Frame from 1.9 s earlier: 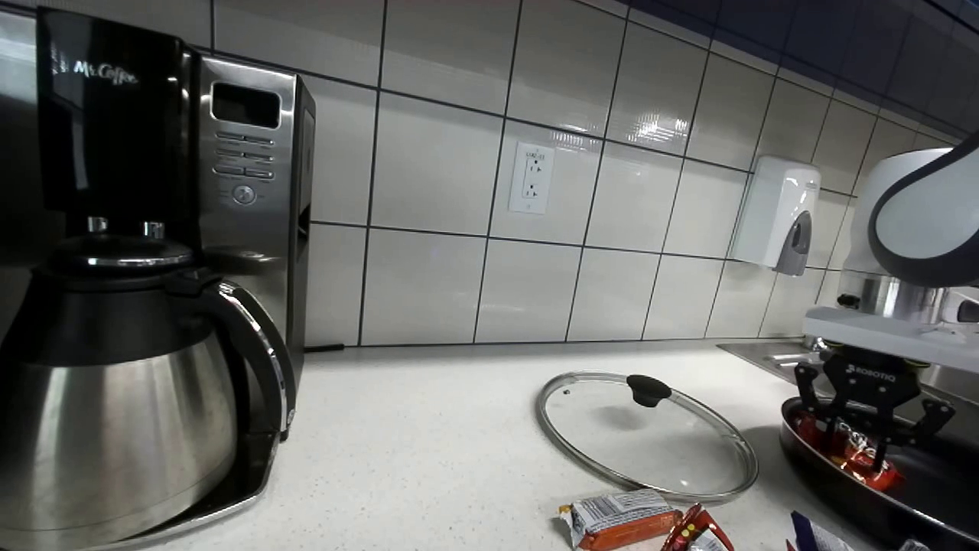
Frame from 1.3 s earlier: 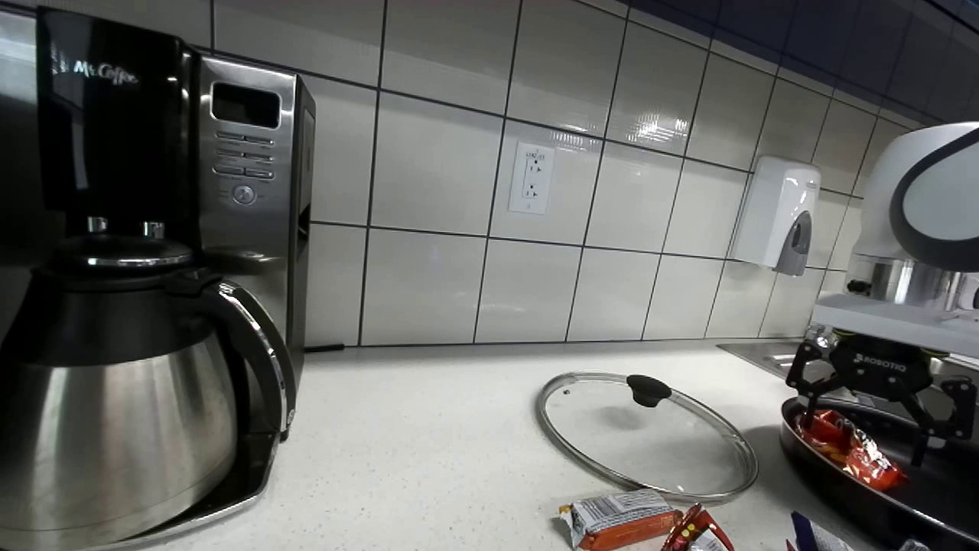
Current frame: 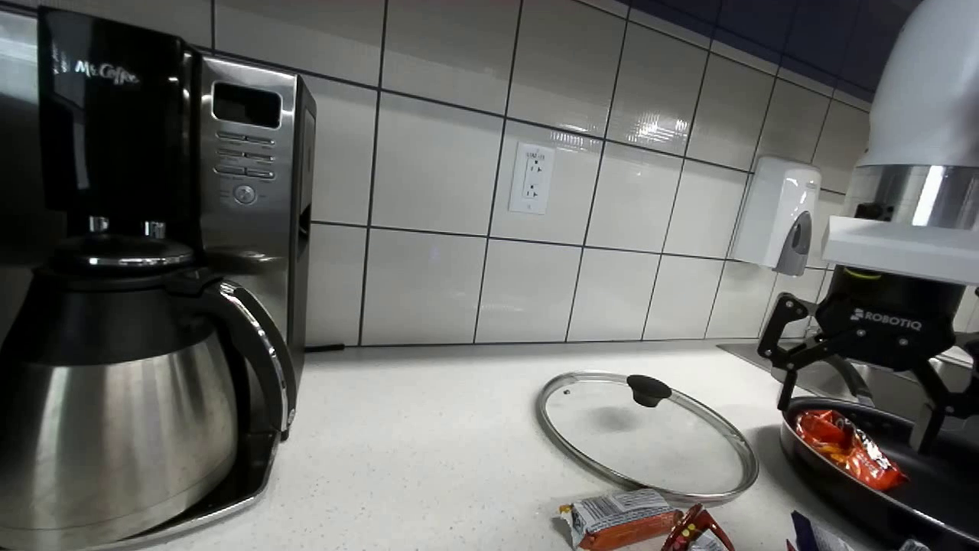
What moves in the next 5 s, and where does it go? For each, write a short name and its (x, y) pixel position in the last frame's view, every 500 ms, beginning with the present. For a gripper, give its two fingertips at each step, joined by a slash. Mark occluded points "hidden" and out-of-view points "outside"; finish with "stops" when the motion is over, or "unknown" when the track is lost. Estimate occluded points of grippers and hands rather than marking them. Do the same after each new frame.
gripper: (910, 447)/(785, 408) (880, 458)/(745, 416) (868, 512)/(720, 463) outside/(708, 510) outside/(713, 535) outside outside outside outside outside outside

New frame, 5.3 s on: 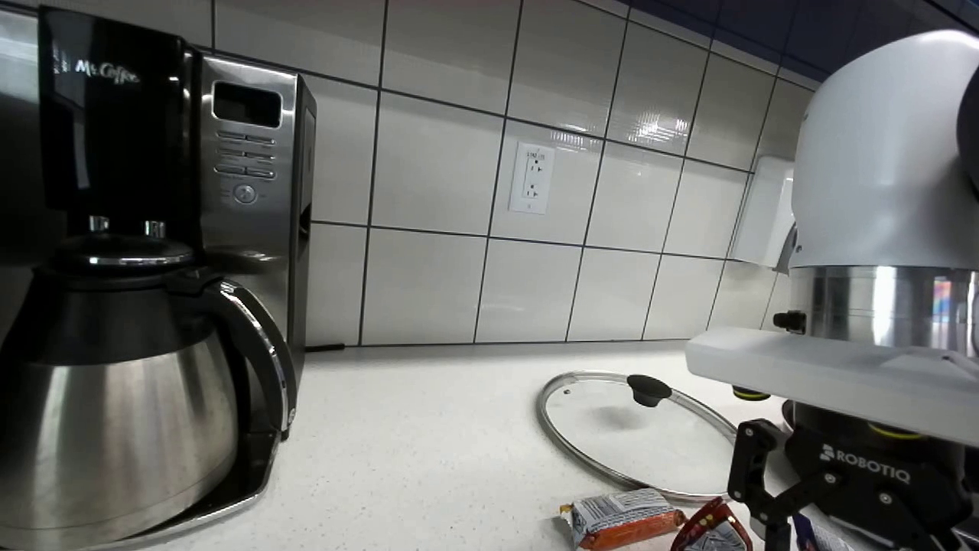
red and white snack mix bag: (719, 540) (719, 540) (725, 542) (733, 544) (741, 546) (746, 542) (758, 523) (792, 496) (860, 464) (915, 439) (959, 426)
gripper: outside outside outside outside outside outside outside (833, 491)/(832, 490) (909, 451)/(908, 451) outside outside

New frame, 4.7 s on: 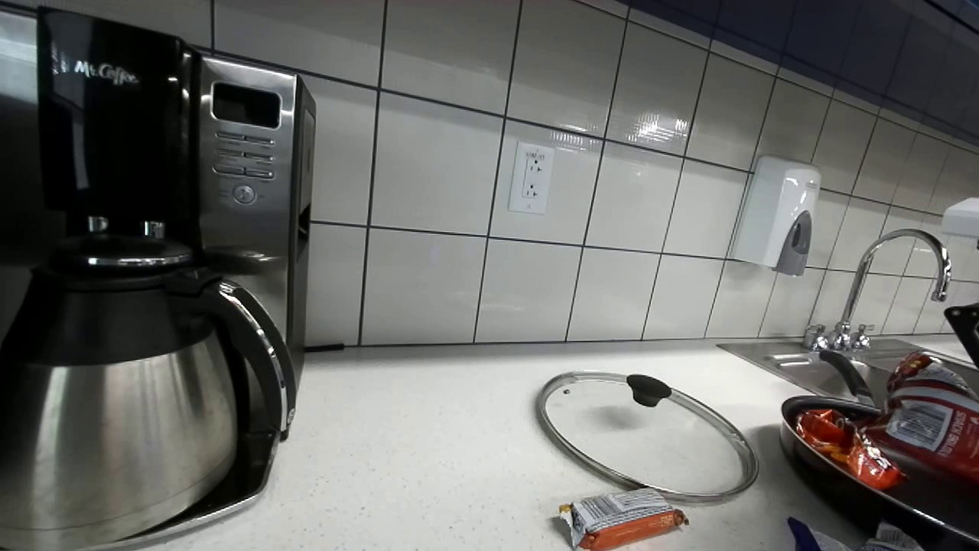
red and white snack mix bag: (941, 427) (974, 426) (977, 430) (975, 434) (965, 449) (954, 461) (951, 467) stops
gripper: outside outside outside outside outside outside outside outside outside/(975, 447) outside outside/(977, 417)

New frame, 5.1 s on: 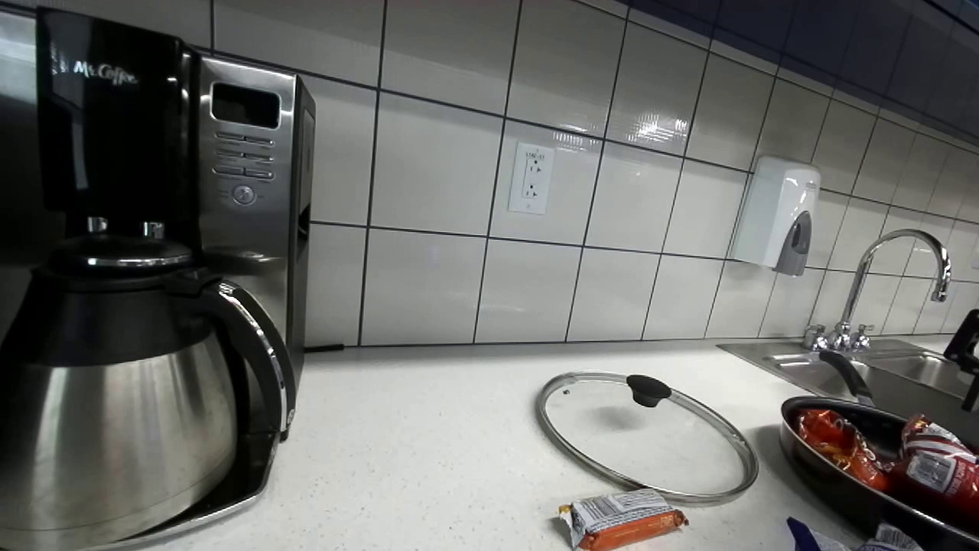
gripper: outside/(974, 413) outside/(927, 388) outside/(883, 399) outside/(865, 429) outside/(864, 472) outside/(876, 504) outside/(876, 520) outside/(860, 528) outside/(848, 540) outside outside

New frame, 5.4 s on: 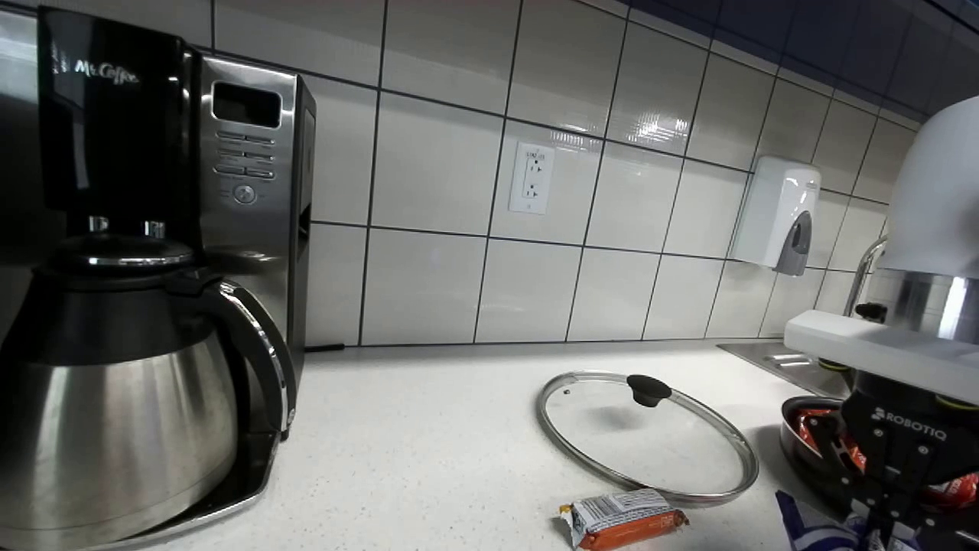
blue snack bag: (852, 545) (861, 516) (895, 478) (928, 455) (953, 467) (957, 478) (959, 487) (955, 493) (951, 498) (946, 502) (943, 503)
gripper: outside (862, 498)/(861, 498) (887, 440)/(886, 440) (943, 430)/(942, 430) (975, 453)/(974, 452) outside outside outside outside outside outside

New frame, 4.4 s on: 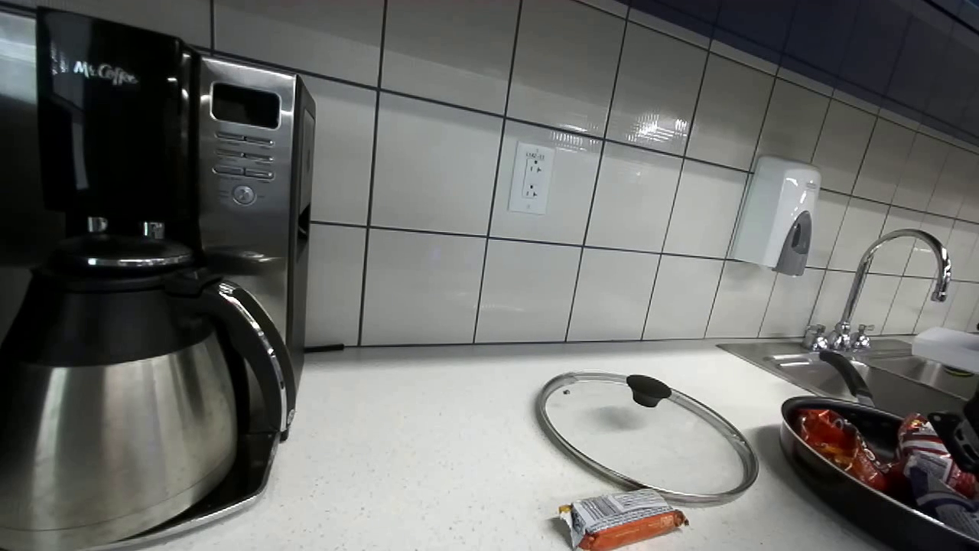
gripper: outside outside outside/(955, 511) outside/(935, 463) outside/(910, 419) (976, 412)/(862, 370) (907, 375)/(803, 342) (837, 363)/(744, 337) (831, 365)/(739, 340) (829, 367)/(737, 342) (784, 371)/(704, 345)

